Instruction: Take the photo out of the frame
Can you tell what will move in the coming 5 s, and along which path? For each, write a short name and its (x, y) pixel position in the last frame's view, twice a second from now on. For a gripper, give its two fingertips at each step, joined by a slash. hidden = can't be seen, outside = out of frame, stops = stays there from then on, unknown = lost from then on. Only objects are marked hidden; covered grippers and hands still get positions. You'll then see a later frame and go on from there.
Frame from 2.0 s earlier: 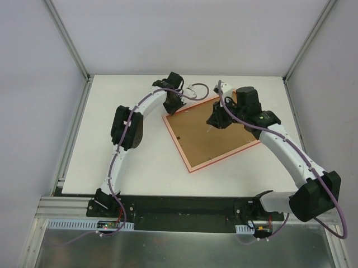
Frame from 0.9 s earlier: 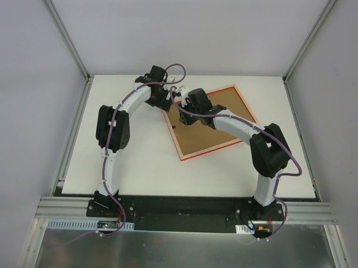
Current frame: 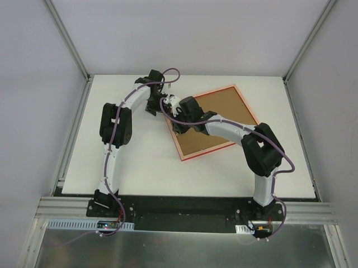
red picture frame: (210, 122) (210, 122) (210, 122) (210, 122) (210, 122) (205, 126) (196, 129) (190, 132) stops
brown backing board: (210, 122) (210, 122) (210, 122) (210, 122) (210, 122) (205, 126) (196, 129) (190, 132) stops
thin clear screwdriver: (178, 130) (177, 130) (177, 129) (178, 128) (179, 127) (223, 122) (255, 126) (259, 129) (256, 129) (254, 129) (253, 130)
left gripper: (154, 116)/(167, 117) (156, 116)/(167, 117) (160, 116)/(167, 117) (162, 116)/(167, 117) (163, 117)/(167, 117) (156, 121)/(160, 121) (146, 124)/(151, 124) (140, 127)/(145, 127) stops
right gripper: (175, 131)/(180, 133) (174, 132)/(179, 134) (174, 131)/(179, 133) (175, 130)/(180, 132) (176, 129)/(181, 131) (220, 124)/(225, 125) (252, 127)/(258, 127) (256, 130)/(261, 129) (253, 130)/(259, 128) (249, 131)/(259, 128) (242, 132)/(254, 131)

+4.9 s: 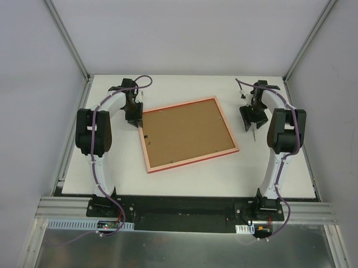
red picture frame: (188, 133) (188, 133) (187, 133) (189, 131) (190, 131) (192, 130) (193, 127) (195, 128) (195, 120) (199, 113) (212, 110)
brown backing board: (188, 133) (188, 133) (187, 133) (189, 131) (190, 130) (192, 130) (192, 126) (195, 127) hidden hidden hidden
landscape photo: hidden hidden hidden hidden hidden hidden hidden hidden hidden (199, 114) (212, 112)
clear pane: hidden hidden hidden hidden hidden hidden hidden hidden hidden (199, 113) (212, 111)
left gripper: (137, 127)/(143, 127) (137, 125)/(143, 125) (138, 123)/(143, 122) (139, 121)/(143, 121) (140, 120)/(144, 120) (140, 119)/(144, 119) (132, 113)/(142, 112) (130, 108)/(139, 109) (126, 108)/(136, 109) stops
right gripper: (246, 131)/(258, 128) (214, 137)/(224, 150) (183, 142)/(189, 172) (178, 148)/(184, 174) (182, 149)/(183, 168) (186, 150)/(182, 162) (178, 148)/(177, 156) (175, 133)/(175, 142) (178, 115)/(181, 117) (186, 96)/(190, 93) (205, 84)/(210, 82)

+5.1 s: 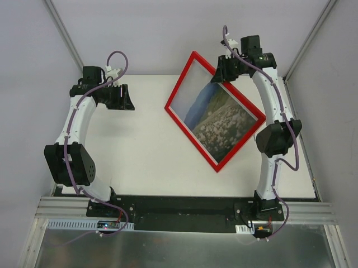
red picture frame: (215, 111) (204, 122) (193, 129) (178, 132) (164, 135) (165, 136) (165, 135) (173, 128) (208, 126) (234, 131) (241, 132)
brown backing board: hidden hidden (194, 132) (180, 135) (168, 138) stops
landscape photo: (214, 112) (203, 123) (193, 130) (179, 133) (166, 136) stops
clear pane: (214, 112) (203, 123) (193, 130) (179, 133) (166, 136) stops
left gripper: (125, 109)/(134, 109) (129, 118)/(139, 117) (137, 128)/(147, 125) (131, 129)/(141, 128) (125, 131)/(135, 130) (129, 130)/(135, 130) (130, 128)/(136, 128) (137, 122)/(143, 122) (172, 118)/(178, 118) (197, 123)/(204, 123) (203, 126)/(212, 126)
right gripper: (211, 82)/(216, 81) (219, 101)/(224, 103) (217, 121)/(223, 122) (202, 123)/(210, 124) (190, 125)/(198, 126) (192, 127)/(199, 127) (194, 127)/(200, 128) (203, 119)/(208, 119) (238, 120)/(244, 120) (263, 125)/(269, 125) (268, 126)/(275, 126)

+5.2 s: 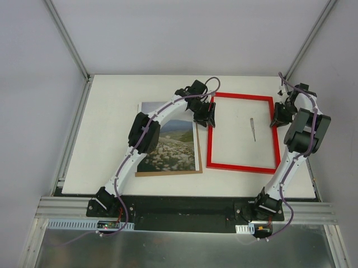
clear pane: (166, 136) (166, 136) (166, 136) (166, 136) (166, 136) (166, 136) (166, 136) (166, 136) (166, 136) (170, 134) (174, 132)
left gripper: (205, 127)/(215, 127) (178, 114)/(191, 115) (147, 104)/(163, 106) (121, 120)/(140, 121) (126, 129)/(143, 128) (128, 129)/(145, 127) (130, 128)/(146, 127) (131, 129)/(147, 127) stops
right gripper: (270, 126)/(277, 126) (272, 116)/(282, 117) (261, 107)/(274, 108) (198, 106)/(211, 106) (190, 114)/(202, 116) (187, 115)/(198, 119) (186, 114)/(195, 119) (182, 116)/(190, 120) (178, 117)/(183, 121) (185, 114)/(188, 117) (196, 109)/(197, 110)

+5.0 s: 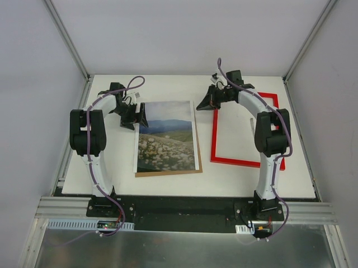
clear pane: (175, 132) (204, 130) (233, 129) (246, 128) stops
right gripper: (196, 108)/(197, 110) (224, 109)/(225, 110) (254, 111)/(255, 113) (272, 115)/(275, 117) (268, 109)/(276, 111) (251, 99)/(260, 102) (213, 107)/(221, 109) (189, 121)/(197, 121) (186, 124)/(195, 125) (185, 125)/(194, 127) (184, 125)/(192, 127)

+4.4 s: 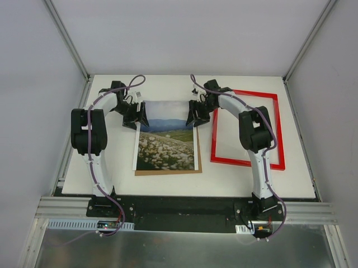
brown backing board: (168, 138) (168, 138) (168, 138) (168, 138) (168, 138) (168, 138) (168, 138) (163, 139) (146, 140) (130, 142) (122, 143)
landscape photo: (167, 135) (168, 135) (170, 135) (172, 135) (173, 135) (172, 134) (166, 130) (150, 119) (132, 107) (114, 96) (119, 95)
left gripper: (136, 130)/(149, 126) (138, 129)/(149, 125) (140, 128)/(148, 124) (142, 127)/(150, 123) (143, 128)/(152, 122) (145, 127)/(151, 123) (143, 121)/(145, 119) (129, 108)/(131, 106) (114, 97)/(115, 96) (98, 87)/(100, 85) (102, 87)/(104, 85)
right gripper: (186, 125)/(194, 127) (184, 125)/(192, 127) (183, 125)/(191, 127) (184, 125)/(191, 127) (183, 125)/(190, 127) (183, 125)/(191, 126) (188, 124)/(197, 124) (188, 125)/(198, 126) (170, 130)/(180, 131) (151, 135)/(161, 136) (159, 128)/(169, 130)

